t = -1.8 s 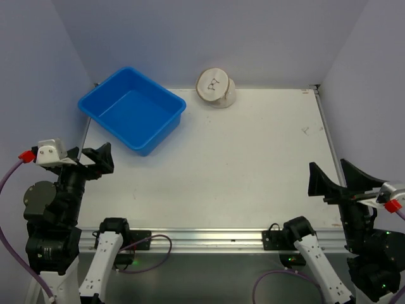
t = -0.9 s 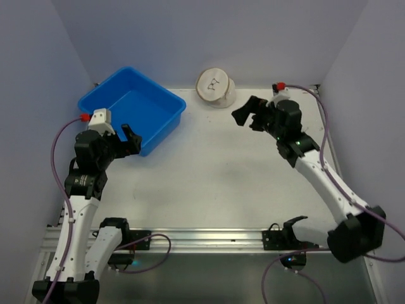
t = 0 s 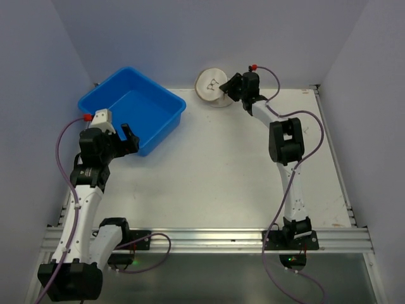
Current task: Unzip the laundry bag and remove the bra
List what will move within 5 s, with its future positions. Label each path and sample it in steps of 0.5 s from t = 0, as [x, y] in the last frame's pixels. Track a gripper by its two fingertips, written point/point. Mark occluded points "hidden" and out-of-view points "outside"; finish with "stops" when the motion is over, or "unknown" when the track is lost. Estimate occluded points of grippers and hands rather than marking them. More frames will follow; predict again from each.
round white mesh laundry bag: [215, 87] [224, 113] [212, 168] [209, 169] [209, 168] [211, 164] [211, 164] [212, 161] stops
robot's left gripper: [117, 143]/[138, 139] [119, 143]/[140, 139] [139, 152]/[156, 150] [182, 187]/[199, 186] [193, 170]/[195, 170] [177, 144]/[198, 142] [190, 181]/[207, 177] [196, 171]/[206, 167] [200, 164]/[200, 164] stops
robot's right gripper: [220, 86]/[225, 90] [230, 105]/[230, 105] [223, 167]/[225, 168] [242, 166]/[255, 170] [239, 180]/[253, 179] [235, 184]/[248, 181] [234, 184]/[247, 181] [229, 185]/[242, 181] [222, 180]/[232, 177] [212, 185]/[218, 184] [213, 182]/[217, 182]

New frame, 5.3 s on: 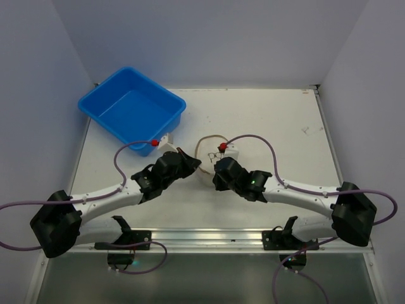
round white mesh laundry bag: [214, 160] [217, 165] [223, 167] [224, 168] stops
robot's left gripper: [200, 161]/[200, 161] [198, 159]/[198, 159] [194, 149]/[212, 146] [213, 169]/[213, 169] [207, 161]/[207, 161] [193, 159]/[210, 156] [214, 170]/[214, 170] [210, 159]/[210, 159] [193, 162]/[209, 159] [211, 171]/[211, 171] [213, 160]/[213, 160]
robot's right gripper: [214, 180]/[214, 180] [226, 183]/[226, 183] [220, 185]/[220, 185] [216, 184]/[216, 184] [223, 189]/[223, 189] [215, 185]/[215, 185] [213, 184]/[213, 184] [221, 188]/[221, 188] [212, 184]/[212, 184] [211, 185]/[211, 185] [217, 186]/[217, 186]

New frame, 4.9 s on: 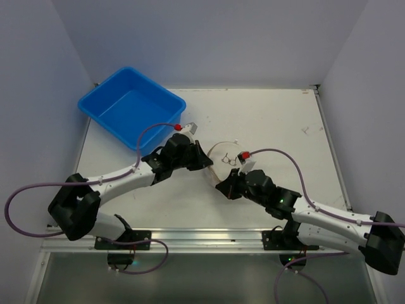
robot's left gripper: [211, 162]/[211, 162] [201, 152]/[216, 150] [211, 168]/[211, 168] [213, 155]/[213, 155] [196, 152]/[213, 151] [204, 165]/[207, 165] [211, 157]/[211, 157] [190, 151]/[209, 150] [200, 169]/[205, 169] [207, 156]/[207, 156] [189, 150]/[208, 148]
robot's right gripper: [217, 186]/[217, 186] [210, 186]/[210, 186] [206, 181]/[206, 181] [216, 181]/[216, 181] [210, 180]/[210, 180] [203, 176]/[203, 176] [213, 184]/[213, 184] [205, 179]/[205, 179] [201, 180]/[201, 180] [214, 185]/[214, 185] [207, 183]/[207, 183]

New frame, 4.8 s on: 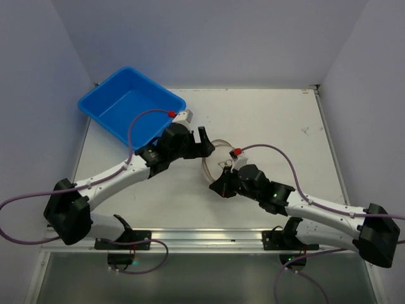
round white mesh laundry bag: [222, 165] [220, 166] [221, 169] [222, 172] [222, 174] [223, 175] [216, 178] [215, 179] [218, 176] [219, 184] [225, 193]
robot's left gripper: [195, 149]/[214, 148] [196, 170]/[206, 169] [207, 167]/[207, 167] [189, 163]/[207, 161] [196, 150]/[215, 150] [209, 150]/[211, 150] [192, 167]/[192, 167] [193, 175]/[193, 175] [190, 172]/[190, 172] stops
robot's right gripper: [211, 186]/[211, 186] [203, 180]/[203, 180] [213, 185]/[213, 185] [218, 194]/[218, 194] [225, 200]/[240, 191] [229, 169]/[250, 167] [204, 164]/[219, 162] [200, 173]/[206, 172] [223, 157]/[223, 157] [256, 185]/[258, 186] [261, 193]/[276, 198]

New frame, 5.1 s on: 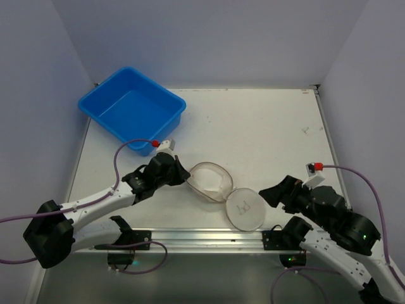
white bra: [208, 181] [208, 181] [209, 181] [214, 180] [215, 184] [215, 187] [215, 188] [216, 189] [216, 190] [216, 188] [212, 182]
robot's left gripper: [189, 175]/[189, 175] [188, 176]/[188, 176] [187, 176]/[187, 176] [189, 166]/[200, 166] [216, 173]/[227, 175] [209, 178]/[224, 181] [211, 182]/[229, 187] [212, 182]/[224, 185] [216, 182]/[217, 182] [212, 184]/[212, 184] [208, 179]/[208, 179]
robot's right gripper: [261, 192]/[276, 196] [229, 184]/[244, 184] [230, 176]/[230, 176] [235, 174]/[235, 174] [232, 181]/[232, 181] [234, 185]/[234, 185] [234, 185]/[234, 185] [235, 186]/[235, 186] [235, 186]/[235, 186] [235, 184]/[235, 184] [231, 183]/[231, 183]

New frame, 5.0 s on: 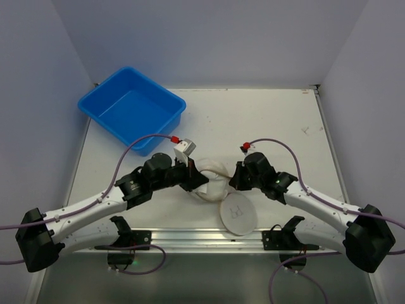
round white mesh laundry bag: [222, 196] [236, 191] [236, 199] [234, 204] [233, 202] [233, 201] [233, 201] [232, 200] stops
white bra: [211, 182] [221, 184] [218, 177] [197, 141] [156, 95] [132, 93] [128, 102] [129, 108] stops
robot's left gripper: [208, 179]/[208, 179] [219, 187]/[219, 187] [216, 178]/[216, 178] [200, 152]/[200, 152] [148, 98]/[148, 98] [119, 90]/[120, 90] [120, 104]/[123, 102] [112, 100]/[129, 89] [146, 106]/[167, 100] [181, 151]/[198, 155] [215, 185]/[225, 189]
robot's right gripper: [231, 183]/[231, 183] [232, 173]/[232, 173] [236, 188]/[236, 188] [238, 189]/[238, 189] [237, 185]/[237, 185] [236, 184]/[236, 184] [234, 185]/[234, 185] [234, 185]/[234, 185] [233, 179]/[233, 179] stops

